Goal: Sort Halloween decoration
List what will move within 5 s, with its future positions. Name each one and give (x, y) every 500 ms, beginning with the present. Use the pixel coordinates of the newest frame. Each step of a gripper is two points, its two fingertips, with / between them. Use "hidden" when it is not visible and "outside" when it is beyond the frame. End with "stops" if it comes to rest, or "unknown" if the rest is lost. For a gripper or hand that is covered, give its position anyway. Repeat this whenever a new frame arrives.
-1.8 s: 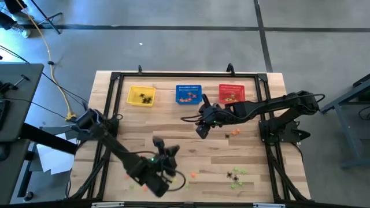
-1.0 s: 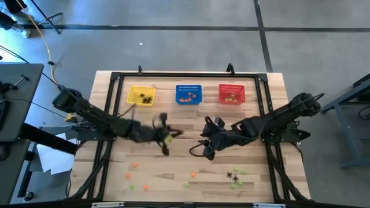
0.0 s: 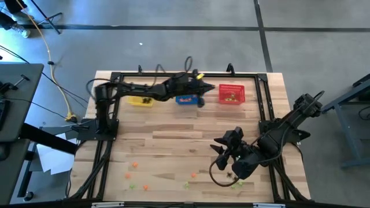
green toy spider: (216, 87) (222, 88) (229, 90) (232, 95) stops
robot's left gripper: (215, 87)/(215, 87) (231, 89)/(231, 89) (226, 87)/(226, 88) (226, 89)/(227, 92) (230, 90)/(231, 94) (194, 112)/(193, 115) (173, 135)/(172, 139) (163, 141)/(163, 146) (158, 146)/(159, 151) (158, 146)/(158, 151) (158, 143)/(159, 148)
robot's right gripper: (211, 145)/(214, 140) (211, 144)/(215, 139) (211, 144)/(215, 139) (211, 144)/(215, 139) (214, 155)/(217, 150) (214, 158)/(218, 154) (228, 148)/(232, 144) (225, 147)/(228, 144) (232, 141)/(235, 137) (243, 137)/(245, 133) (238, 135)/(240, 130)

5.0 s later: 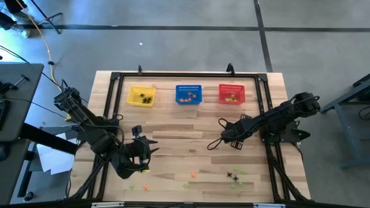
robot's left gripper: (158, 143)/(159, 148) (158, 143)/(159, 148) (158, 143)/(159, 148) (158, 144)/(159, 148) (158, 143)/(158, 148) (157, 142)/(157, 146) (157, 133)/(158, 138) (155, 132)/(156, 136) (155, 132)/(156, 137) (154, 133)/(155, 137) (155, 130)/(156, 134)
robot's right gripper: (238, 135)/(240, 130) (238, 131)/(239, 127) (236, 131)/(237, 129) (237, 131)/(238, 129) (238, 130)/(238, 130) (218, 117)/(218, 117) (186, 101)/(186, 101) (189, 91)/(189, 91) (187, 93)/(189, 92) (202, 117)/(204, 114) (225, 136)/(227, 133)

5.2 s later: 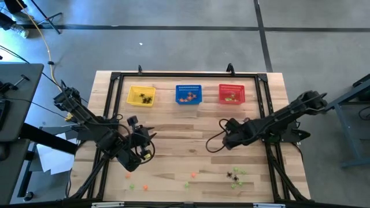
robot's left gripper: (154, 128)/(156, 132) (154, 130)/(156, 134) (154, 131)/(155, 135) (154, 131)/(155, 135) (154, 131)/(155, 135) (154, 131)/(155, 135) (154, 124)/(156, 128) stops
robot's right gripper: (231, 134)/(234, 132) (232, 134)/(235, 132) (232, 132)/(235, 130) (234, 133)/(236, 131) (233, 132)/(233, 132) (231, 129)/(231, 129) (209, 116)/(209, 116) (200, 99)/(200, 99) (187, 94)/(187, 94) (187, 93)/(187, 93) (186, 94)/(189, 91)

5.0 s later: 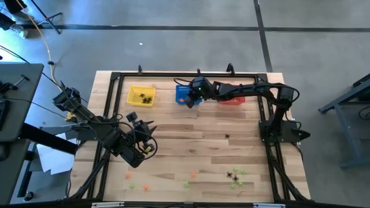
black toy spider: (227, 136) (227, 136) hidden hidden hidden hidden hidden (206, 121) (200, 125) (195, 124) (195, 119)
robot's left gripper: (154, 122)/(156, 126) (154, 122)/(156, 126) (154, 123)/(156, 127) (153, 126)/(155, 130) (153, 126)/(155, 130) (153, 127)/(155, 131) (153, 127)/(155, 131) (153, 127)/(155, 131) (153, 121)/(156, 125) (163, 117)/(166, 120) (184, 129)/(186, 134)
robot's right gripper: (186, 94)/(189, 91) (207, 128)/(209, 125) (220, 137)/(222, 133) (227, 137)/(230, 134) (223, 135)/(226, 132) (223, 135)/(224, 135) (224, 137)/(224, 137) (216, 126)/(216, 126) (199, 124)/(199, 124) (197, 122)/(197, 122) (197, 120)/(197, 120)

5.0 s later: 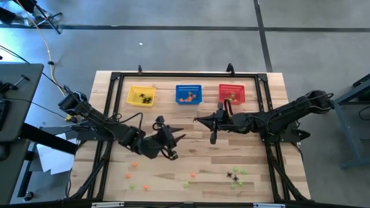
black toy spider: (195, 119) (195, 118) (195, 117) (195, 117) (194, 117) (194, 118) (194, 118) (194, 119) (194, 120) (185, 130) hidden
robot's left gripper: (184, 129)/(186, 134) (187, 120)/(189, 125) (188, 120)/(190, 124) (189, 117)/(191, 121) (192, 115)/(193, 119) (194, 118)/(194, 118) (194, 119)/(194, 119) (194, 119)/(194, 119) (194, 120)/(194, 120) (182, 127)/(182, 127) (183, 132)/(183, 136)
robot's right gripper: (197, 120)/(197, 120) (197, 122)/(197, 122) (198, 116)/(198, 116) (195, 117)/(195, 117) (194, 118)/(194, 118) (194, 118)/(194, 118) (194, 118)/(194, 117) (194, 122)/(195, 115) (194, 122)/(196, 115) (197, 124)/(198, 120) (201, 132)/(203, 127)

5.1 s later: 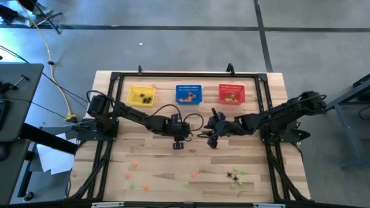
robot's left gripper: (184, 130)/(185, 135) (185, 127)/(186, 132) (185, 130)/(185, 131) (183, 129)/(183, 129) (183, 130)/(183, 130) (182, 129)/(182, 132) (183, 128)/(184, 134) (181, 129)/(181, 133) (182, 130)/(182, 130) (180, 125)/(180, 125) (160, 103)/(160, 103)

